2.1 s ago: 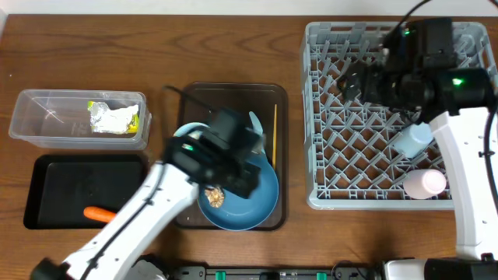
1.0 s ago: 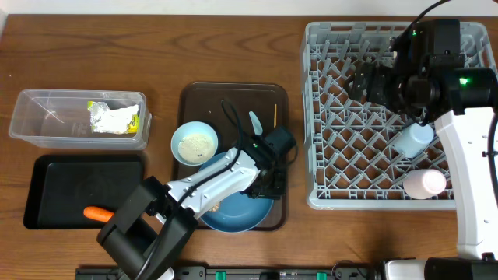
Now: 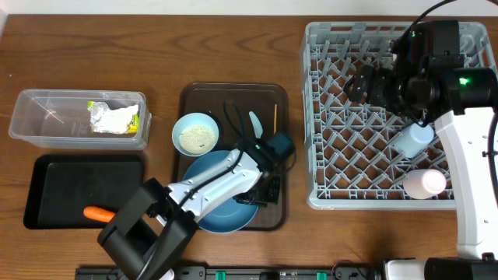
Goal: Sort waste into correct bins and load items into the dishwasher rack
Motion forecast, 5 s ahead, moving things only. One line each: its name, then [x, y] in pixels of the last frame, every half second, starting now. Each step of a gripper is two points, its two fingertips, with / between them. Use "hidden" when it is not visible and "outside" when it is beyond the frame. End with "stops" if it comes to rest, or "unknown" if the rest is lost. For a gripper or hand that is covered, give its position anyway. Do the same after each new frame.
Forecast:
large blue plate: [221, 191] [222, 193] [216, 196] [214, 196] [216, 194] [218, 193] [220, 194] [208, 188] [165, 157] [37, 191] [47, 154]
brown food scrap: hidden hidden hidden hidden hidden [197, 193] [197, 193] [195, 194] hidden hidden [111, 247]
robot's left gripper: [262, 204]/[264, 204] [261, 206]/[268, 207] [256, 209]/[257, 209] [257, 218]/[258, 218] [258, 210]/[259, 210] [256, 211]/[259, 213] [255, 213]/[260, 216] [252, 215]/[253, 216] [204, 156]/[206, 156] [90, 173]/[91, 173] [116, 144]/[118, 143]

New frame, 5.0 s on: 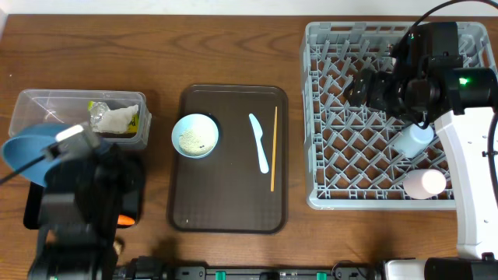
large blue plate: [47, 154] [117, 156] [121, 123] [176, 98] [238, 55] [310, 58] [335, 66] [339, 69] [349, 72] [353, 72] [358, 75]
robot's left gripper: [116, 144]/[118, 143] [157, 142]/[158, 142] [161, 124]/[162, 124] [205, 114]/[206, 114] [256, 87]/[256, 88] [339, 85]/[339, 85] [343, 87]/[343, 87] [354, 84]/[354, 85] [367, 96]/[367, 97] [365, 94]/[366, 94] [371, 96]/[371, 96]
robot's right gripper: [347, 93]/[387, 105] [347, 94]/[387, 105] [347, 96]/[387, 108] [347, 95]/[387, 106] [377, 89]/[416, 107] [412, 93]/[449, 118] [412, 94]/[449, 120] [411, 96]/[449, 122] stops

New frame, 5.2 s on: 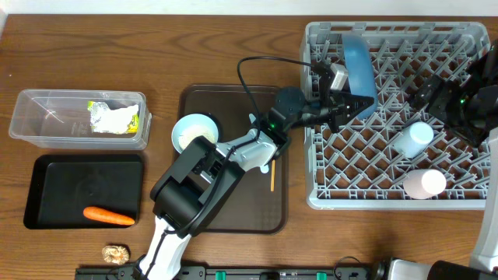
large blue plate: [360, 76] [358, 86] [345, 91] [335, 94] stops
robot's left gripper: [374, 99]/[375, 99] [369, 104]/[370, 104] [342, 93]/[361, 106] [309, 97]/[334, 101] [240, 108]/[272, 105] [192, 127]/[232, 130] [184, 141]/[215, 138] [206, 134]/[225, 136] [217, 143]/[223, 145] [219, 147]/[220, 147] [218, 134]/[219, 134]
robot's right gripper: [412, 99]/[450, 125] [412, 100]/[450, 126] [412, 100]/[450, 126] [412, 100]/[450, 126] [412, 100]/[450, 126] [385, 96]/[424, 113] [347, 103]/[386, 110] [342, 104]/[381, 109] stops

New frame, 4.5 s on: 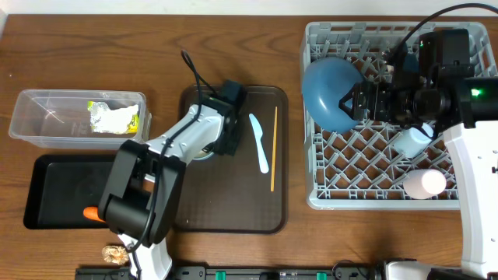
small light blue bowl: [197, 138] hidden hidden [84, 171] [71, 180] [70, 182] [70, 178] [76, 170] [79, 157] [80, 137] [200, 121]
white rice: [198, 143] hidden hidden [88, 181] [82, 199] [87, 207] [90, 205] [90, 204] [88, 201] stops
robot's left gripper: [219, 147]/[220, 147] [218, 134]/[219, 134] [136, 132]/[136, 132] [94, 153]/[94, 152] [73, 171]/[73, 171] [77, 172]/[77, 172] [75, 171]/[75, 171] [84, 162]/[84, 162] [86, 153]/[87, 153] [83, 136]/[84, 136] [216, 126]/[216, 126]
robot's right gripper: [342, 104]/[381, 109] [342, 104]/[381, 109] [342, 103]/[381, 109] [342, 104]/[381, 109] [342, 104]/[381, 110] [342, 104]/[381, 110] [342, 104]/[381, 110] [342, 104]/[381, 110] [342, 106]/[381, 111] [342, 103]/[381, 109] [368, 86]/[404, 100]

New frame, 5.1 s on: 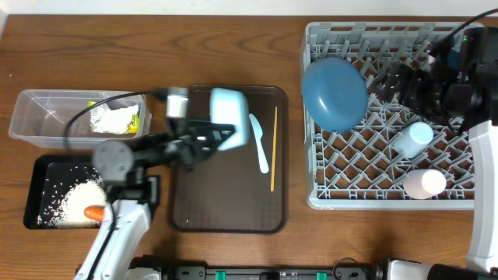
small light blue bowl: [229, 118] [321, 138] [333, 139] [345, 140] [352, 148] [351, 157] [345, 161] [336, 156] [325, 156] [318, 158] [316, 159]
robot's left gripper: [238, 128]/[238, 128] [330, 153]/[330, 154] [354, 149]/[354, 149] [355, 145]/[356, 145] [359, 147]/[359, 148] [364, 155]/[364, 155] [354, 147]/[361, 151] [339, 139]/[349, 140] [334, 145]/[348, 140] [302, 144]/[323, 136] [270, 157]/[294, 147]
robot's right gripper: [375, 85]/[411, 102] [379, 86]/[415, 105] [379, 90]/[414, 109] [379, 90]/[414, 110] [378, 92]/[414, 111] stops

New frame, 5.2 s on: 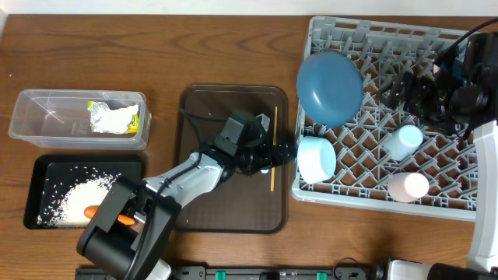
small light blue bowl: [317, 159] [317, 160] [322, 164] [326, 168] stops
light blue plastic knife: [259, 143] [259, 143] [259, 143] [259, 143] [259, 143] [259, 143] [259, 143] [256, 144] [252, 146] [227, 162] [203, 178]
robot's left gripper: [274, 161]/[300, 154] [272, 150]/[273, 150] [296, 175]/[297, 175] [302, 183]/[306, 185] [237, 135]/[268, 145] [145, 133]/[183, 123] [129, 149]/[168, 136] stops
robot's right gripper: [379, 95]/[416, 113] [381, 96]/[418, 114] [381, 96]/[418, 114] [381, 96]/[418, 114] [379, 95]/[416, 113] [265, 116]/[298, 107] [247, 133]/[263, 130] [250, 147]/[260, 146] [255, 146]/[256, 146] [266, 118]/[268, 118] [382, 100]/[388, 101]

